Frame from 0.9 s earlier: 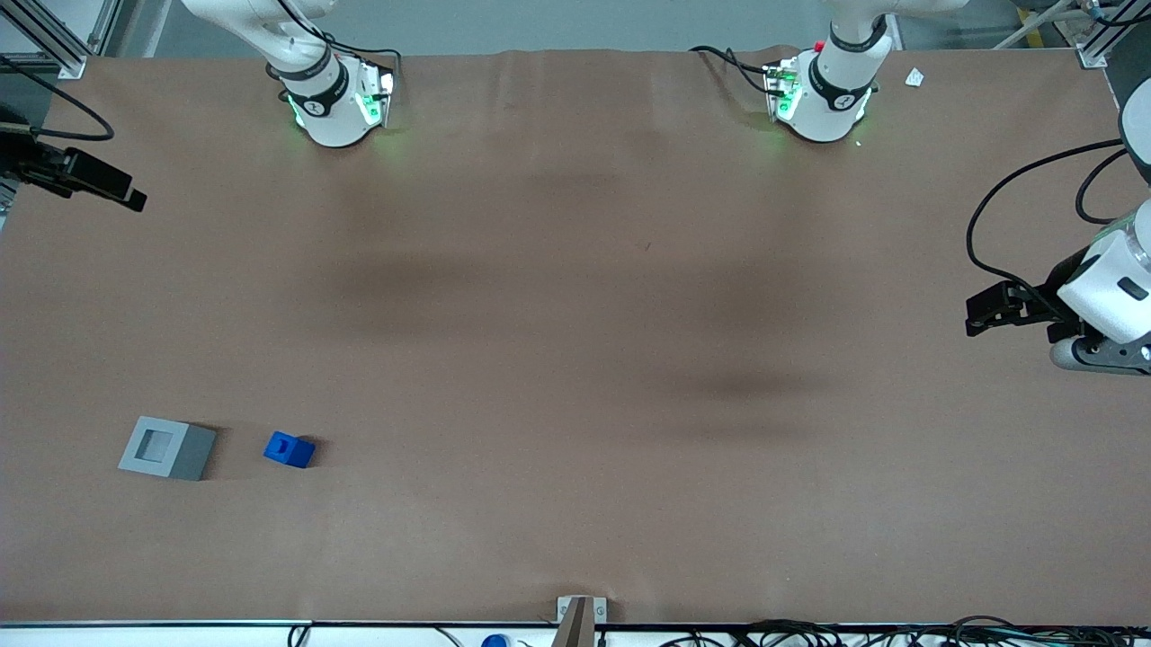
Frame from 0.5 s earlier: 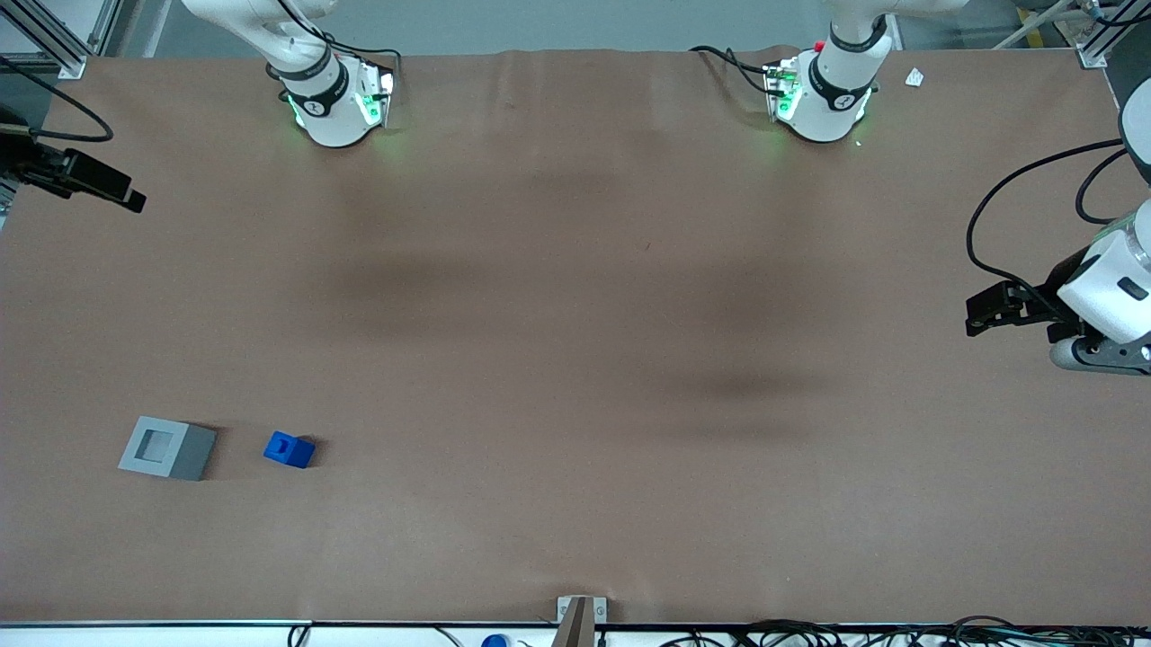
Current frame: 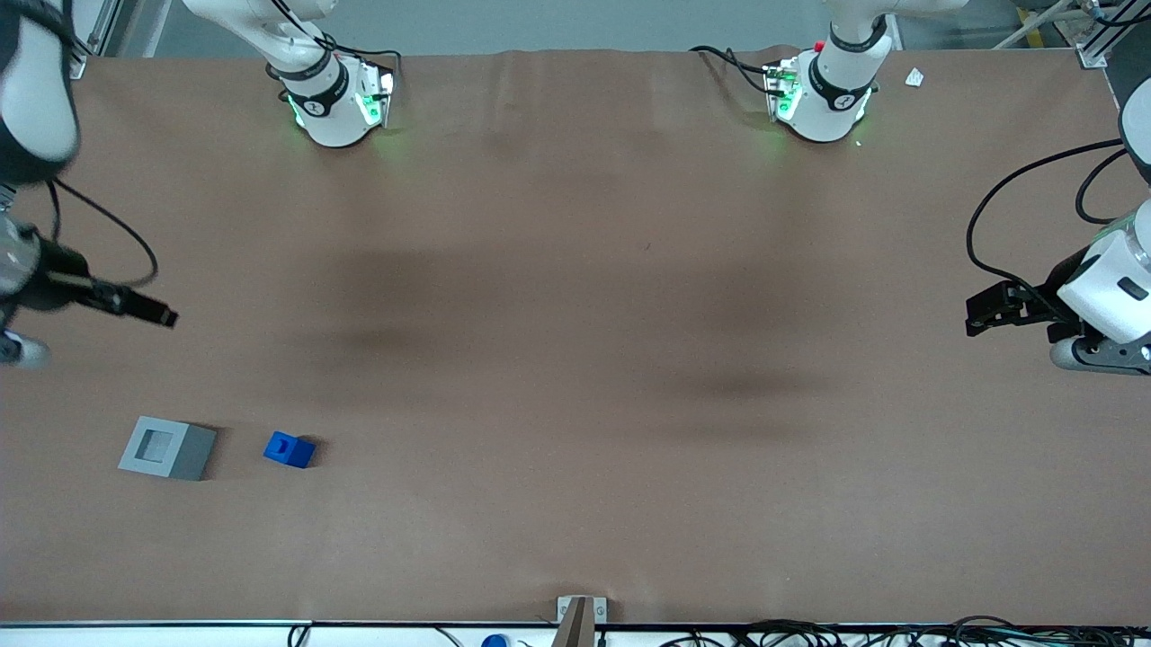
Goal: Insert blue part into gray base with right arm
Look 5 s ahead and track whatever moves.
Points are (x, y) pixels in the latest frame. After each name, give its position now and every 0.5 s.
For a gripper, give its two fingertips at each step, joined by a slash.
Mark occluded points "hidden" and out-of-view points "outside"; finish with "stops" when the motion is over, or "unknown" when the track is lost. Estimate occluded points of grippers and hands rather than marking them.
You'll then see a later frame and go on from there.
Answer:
blue block: (290, 449) (290, 449) (290, 449) (290, 449) (290, 449) (290, 451) (269, 448) (200, 439) (173, 440) (147, 441) (131, 443)
gripper: (118, 304)/(173, 320) (197, 405)/(240, 424) (235, 431)/(276, 455) (260, 440)/(301, 463) (270, 444)/(303, 463) (274, 447)/(297, 460) (253, 449)/(276, 458) (178, 440)/(204, 445) (142, 432)/(168, 436) (113, 439)/(141, 440) (104, 449)/(131, 450)

